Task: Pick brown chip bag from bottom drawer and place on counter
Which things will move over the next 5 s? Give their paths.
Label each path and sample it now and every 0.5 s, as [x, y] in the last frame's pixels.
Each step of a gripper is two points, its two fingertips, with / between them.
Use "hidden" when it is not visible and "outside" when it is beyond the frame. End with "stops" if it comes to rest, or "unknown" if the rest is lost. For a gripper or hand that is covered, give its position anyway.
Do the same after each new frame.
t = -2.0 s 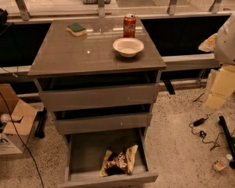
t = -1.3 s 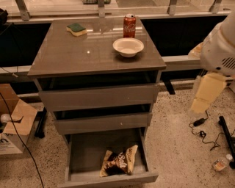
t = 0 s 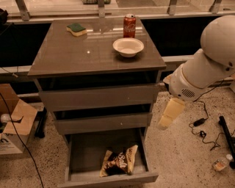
robot gripper: [162, 128]/[161, 116] [156, 133]/[155, 121] [147, 140]/[147, 128] [139, 147]/[138, 135] [133, 152]/[132, 142] [131, 152]/[130, 142] [127, 153]/[126, 143] [125, 154]/[124, 145] [124, 156]/[124, 146] [124, 157]/[124, 148] [122, 157]/[122, 148]

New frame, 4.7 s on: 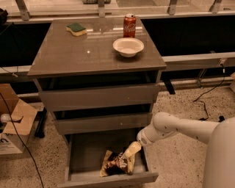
brown chip bag: [119, 162] [119, 162] [119, 162] [119, 162] [119, 162] [117, 163] [120, 161] [122, 156] [124, 151] [126, 135] [127, 123]
robot gripper: [124, 157]/[124, 148] [121, 157]/[121, 148] [120, 159]/[120, 150] [120, 161]/[120, 151] [119, 163]/[119, 154] [121, 162]/[120, 157] [123, 159]/[123, 156] [125, 155]/[125, 152] [127, 151]/[127, 148] [134, 138]/[134, 135] [138, 126]/[138, 122]

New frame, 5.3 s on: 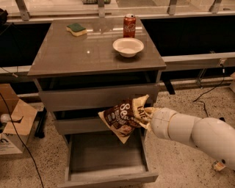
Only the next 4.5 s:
brown chip bag: [126, 117] [125, 114] [117, 100] [105, 83] [93, 65] [83, 54] [73, 44] [69, 46] [68, 47] [63, 47]
robot gripper: [140, 117]/[140, 114] [139, 115]/[139, 111] [131, 98]/[131, 95] [120, 79]/[119, 76] [105, 58]/[104, 54] [91, 43]/[91, 40] [78, 29]/[78, 25] [73, 28]/[73, 25] [70, 30]/[70, 26] [64, 36]/[64, 17]

